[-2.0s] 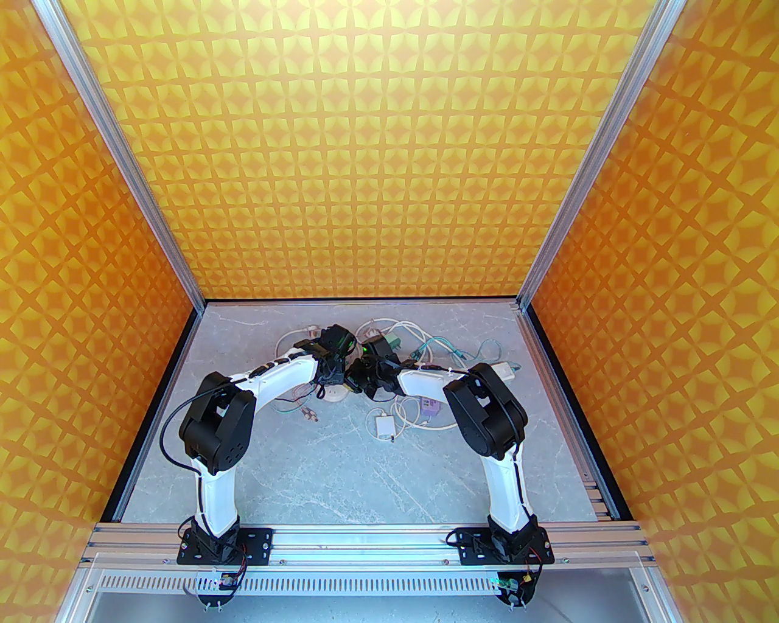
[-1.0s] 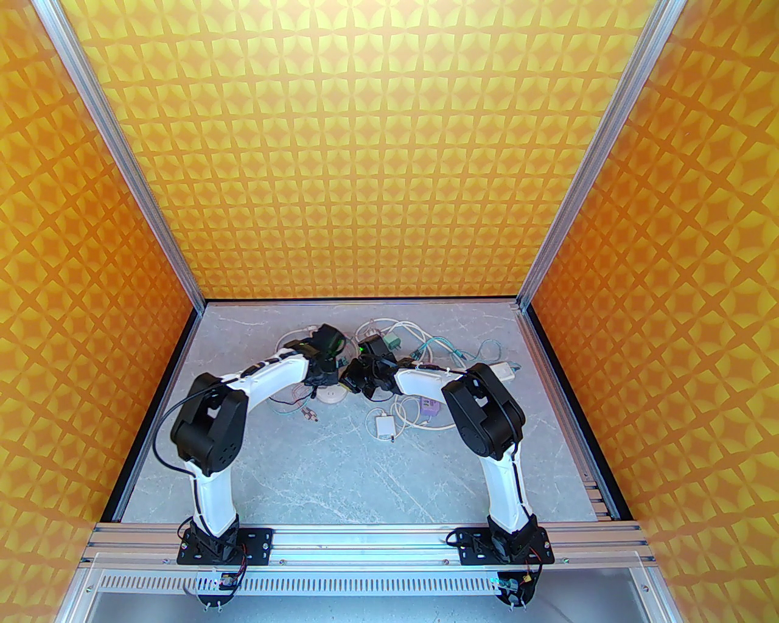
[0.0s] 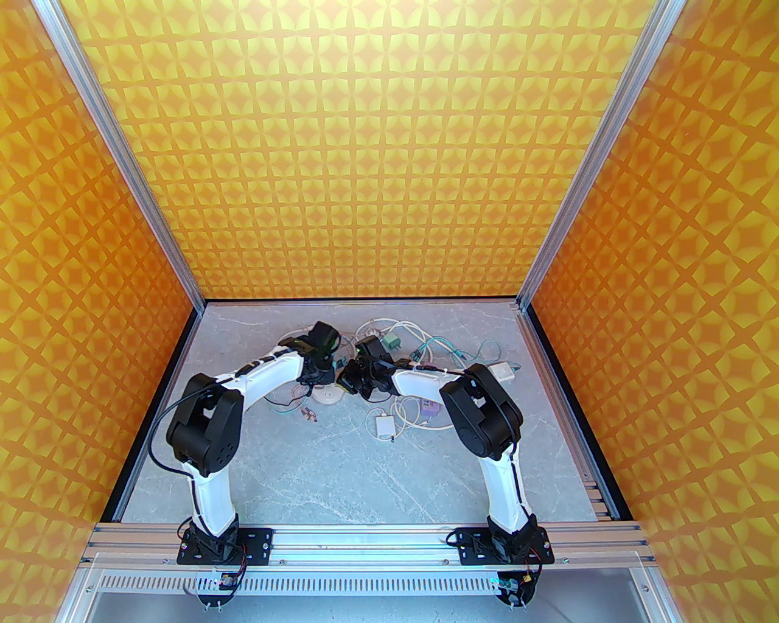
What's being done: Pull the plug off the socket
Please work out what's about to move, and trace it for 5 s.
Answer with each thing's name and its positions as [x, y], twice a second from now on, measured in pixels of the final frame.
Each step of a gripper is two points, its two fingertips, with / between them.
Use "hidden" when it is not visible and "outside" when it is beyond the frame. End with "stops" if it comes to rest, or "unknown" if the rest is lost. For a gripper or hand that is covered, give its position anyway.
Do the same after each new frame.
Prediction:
left gripper: [325, 382]/[312, 382] [327, 383]/[313, 383] [328, 384]/[314, 384] [331, 385]/[316, 385] [334, 387]/[318, 388] [336, 384]/[319, 384] [338, 380]/[320, 379] [339, 378]/[320, 377] [340, 378]/[321, 377] [344, 370]/[325, 370] [313, 378]/[308, 393]

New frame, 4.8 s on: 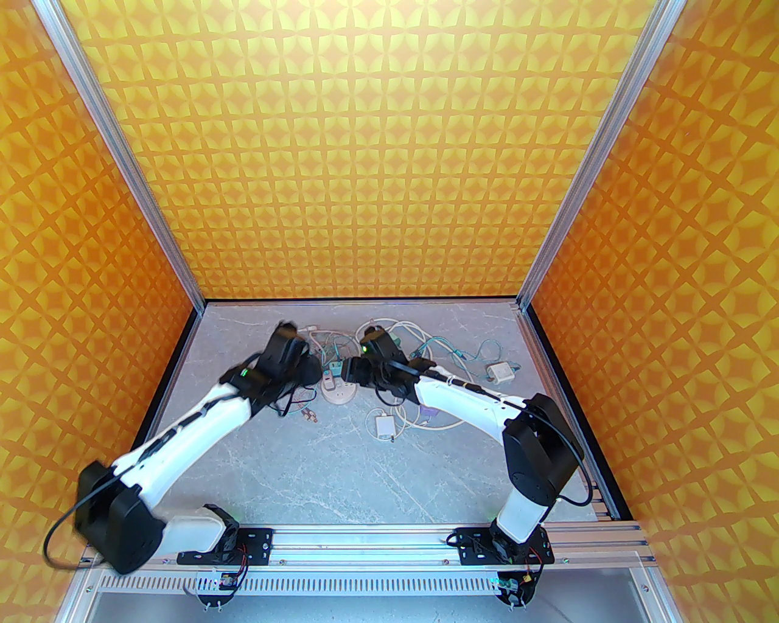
left gripper: [319, 370]/[310, 383] [304, 391]/[306, 408] [306, 390]/[306, 408] [308, 390]/[307, 408] [310, 389]/[309, 408] [317, 387]/[314, 406] [323, 386]/[318, 407] [326, 385]/[320, 407] stops
right gripper: [344, 366]/[344, 381] [331, 360]/[333, 376] [327, 369]/[334, 379] [322, 378]/[334, 381] [320, 386]/[336, 384] [325, 388]/[341, 386] [330, 387]/[345, 385] stops

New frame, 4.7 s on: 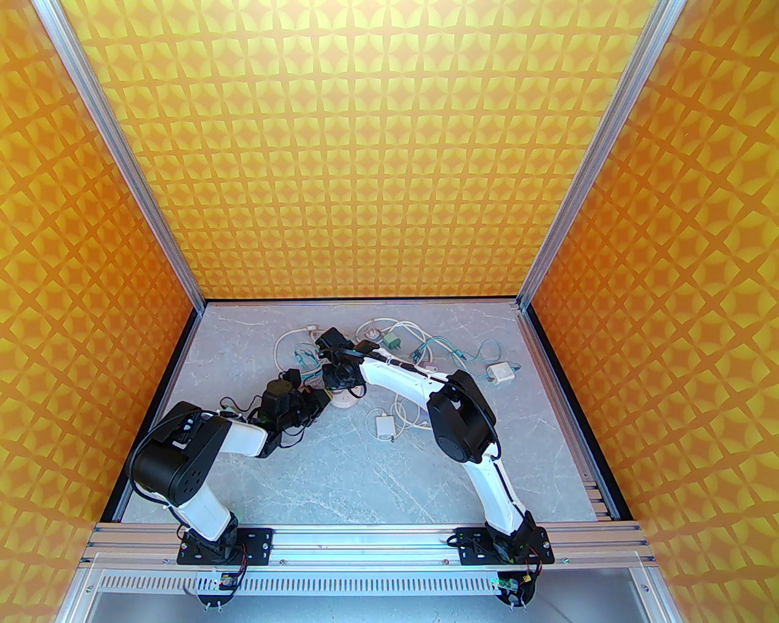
left gripper: [326, 388]/[323, 406] [331, 389]/[327, 405] [333, 391]/[328, 407] [333, 385]/[327, 400] [331, 375]/[324, 390] [347, 385]/[332, 389] [348, 385]/[333, 385] [346, 384]/[332, 384] [345, 384]/[331, 384] stops
right gripper: [330, 386]/[346, 385] [333, 385]/[349, 383] [330, 387]/[345, 385] [334, 378]/[345, 382] [342, 366]/[346, 378] [362, 367]/[363, 379] [364, 368]/[366, 382] [362, 370]/[363, 383] [359, 371]/[360, 385] [357, 372]/[358, 387] [353, 374]/[353, 388]

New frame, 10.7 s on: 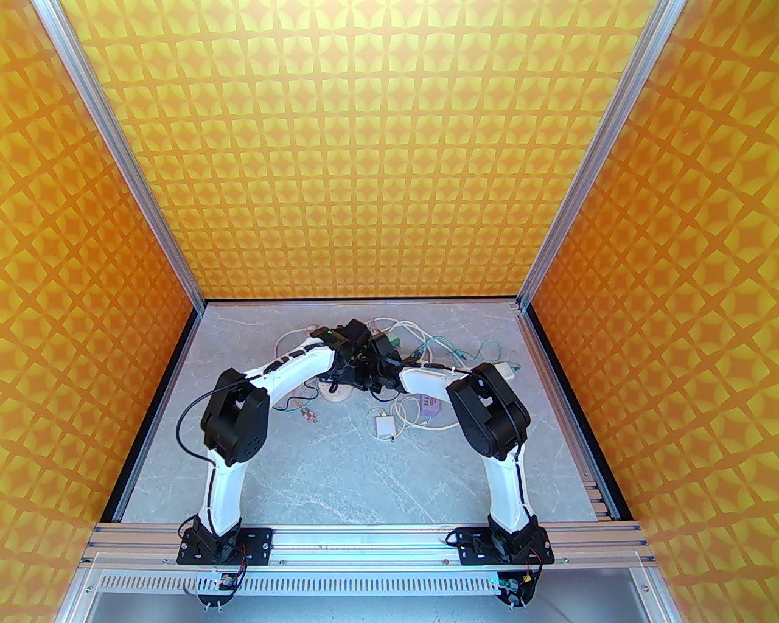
left gripper: [340, 380]/[326, 380] [311, 368]/[299, 373] [278, 362]/[264, 378] [284, 363]/[268, 385] [293, 369]/[284, 387] [302, 385]/[297, 402] [320, 386]/[313, 403] [327, 385]/[319, 403] stops
right gripper: [348, 371]/[349, 386] [346, 371]/[348, 385] [347, 367]/[349, 381] [340, 367]/[347, 376] [325, 374]/[343, 373] stops

